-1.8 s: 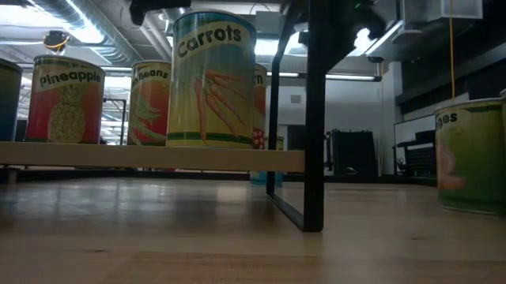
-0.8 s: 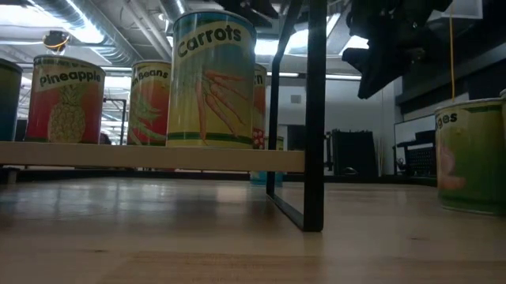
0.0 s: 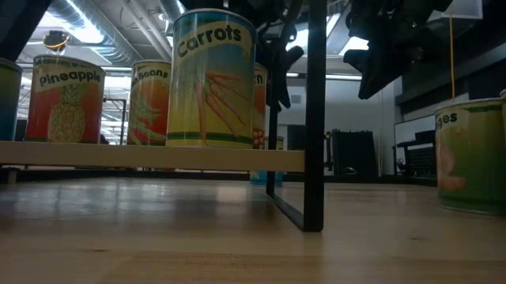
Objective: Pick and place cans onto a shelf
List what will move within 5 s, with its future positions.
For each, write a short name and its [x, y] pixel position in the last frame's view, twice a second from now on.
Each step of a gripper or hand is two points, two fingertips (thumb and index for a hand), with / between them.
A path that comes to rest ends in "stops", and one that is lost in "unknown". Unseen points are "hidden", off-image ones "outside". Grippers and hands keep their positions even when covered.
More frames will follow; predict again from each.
blue tomatoes can: [267, 161] [267, 161] [267, 161] [266, 161] [263, 161] [264, 161] [264, 153] [251, 115] [245, 63] hidden hidden
left gripper: [241, 114]/[278, 111] [244, 131]/[280, 126] [247, 145]/[281, 139] [247, 149]/[278, 146] [245, 150]/[276, 148] [247, 147]/[277, 143] [247, 134]/[278, 130] [232, 95]/[266, 92] [221, 43]/[256, 38] outside outside

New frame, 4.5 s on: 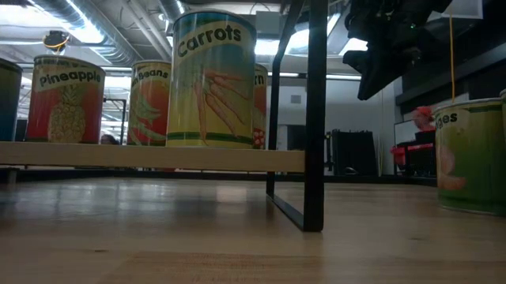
blue tomatoes can: hidden hidden hidden [86, 37] [72, 62] [76, 60] [77, 63] [72, 66] stops
person's hand: outside [392, 166]/[391, 170] [379, 166]/[378, 170] [365, 165]/[365, 171] [363, 162]/[363, 167] [395, 144]/[397, 149] [414, 126]/[418, 131] outside outside outside outside

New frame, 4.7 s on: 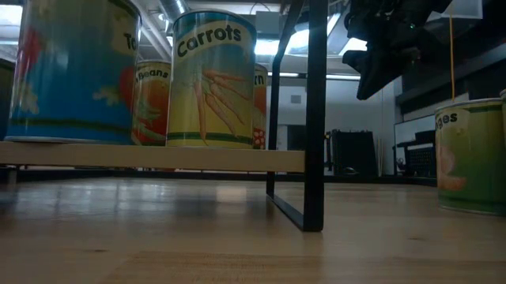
blue tomatoes can: [74, 67] [74, 67] [74, 67] [74, 67] [75, 67] [84, 68] [108, 71] [110, 71] [107, 71] [110, 72] [111, 72]
left gripper: outside outside outside [51, 35]/[123, 35] [51, 33]/[124, 33] [56, 32]/[130, 32] [77, 33]/[146, 33] [81, 33]/[149, 33] [79, 33]/[147, 33] [84, 22]/[149, 22] outside
right gripper: [357, 99]/[364, 100] [357, 99]/[364, 100] [357, 99]/[364, 100] [357, 99]/[364, 100] [357, 99]/[364, 100] [357, 99]/[364, 99] [357, 99]/[364, 99] [357, 99]/[364, 99] [357, 99]/[364, 99] [357, 98]/[363, 99] [342, 77]/[348, 80]

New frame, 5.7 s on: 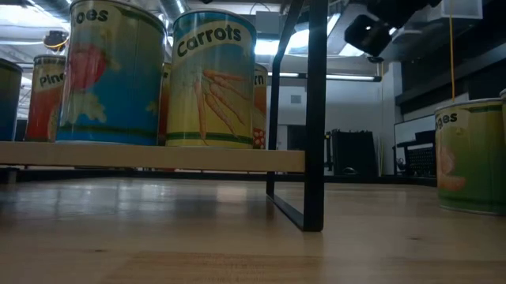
green oranges can: [475, 156] [475, 156] [475, 156] [475, 156] [475, 156] [475, 156] [475, 156] [476, 156] [432, 145] [351, 126] [303, 114]
right gripper: outside [445, 80]/[454, 77] [444, 84]/[484, 75] [447, 87]/[498, 77] [450, 101]/[500, 92] [453, 115]/[502, 108] [455, 125]/[503, 118] [456, 131]/[503, 125] [412, 123]/[454, 120] [334, 108]/[370, 111] [262, 104]/[295, 110]

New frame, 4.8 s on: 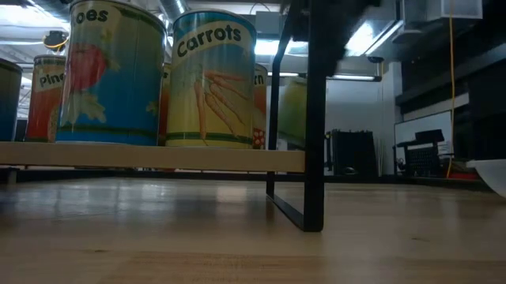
green oranges can: [303, 114] hidden [200, 146] [200, 153] [207, 158] stops
left gripper: outside outside outside outside outside outside outside outside outside [123, 43]/[154, 43] [142, 81]/[186, 81]
right gripper: [287, 99]/[320, 105] [223, 113]/[257, 118] [186, 134]/[221, 140] [185, 141]/[220, 147] [188, 145]/[227, 148] [189, 136]/[233, 138] [196, 96]/[245, 99] outside outside outside [470, 69]/[504, 57]

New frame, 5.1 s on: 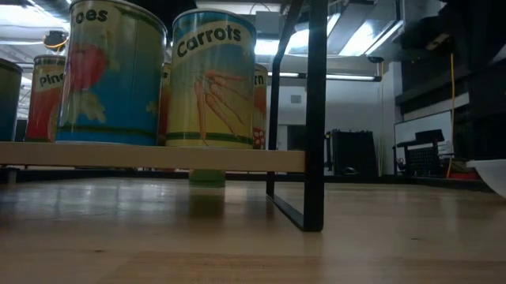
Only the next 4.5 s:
left gripper: [146, 91]/[194, 91] [158, 98]/[205, 98] [169, 106]/[216, 106] [177, 115]/[224, 115] [180, 126]/[227, 126] [183, 136]/[231, 136] [185, 144]/[232, 144] [187, 147]/[232, 147] [191, 149]/[230, 149] [193, 150]/[228, 150]

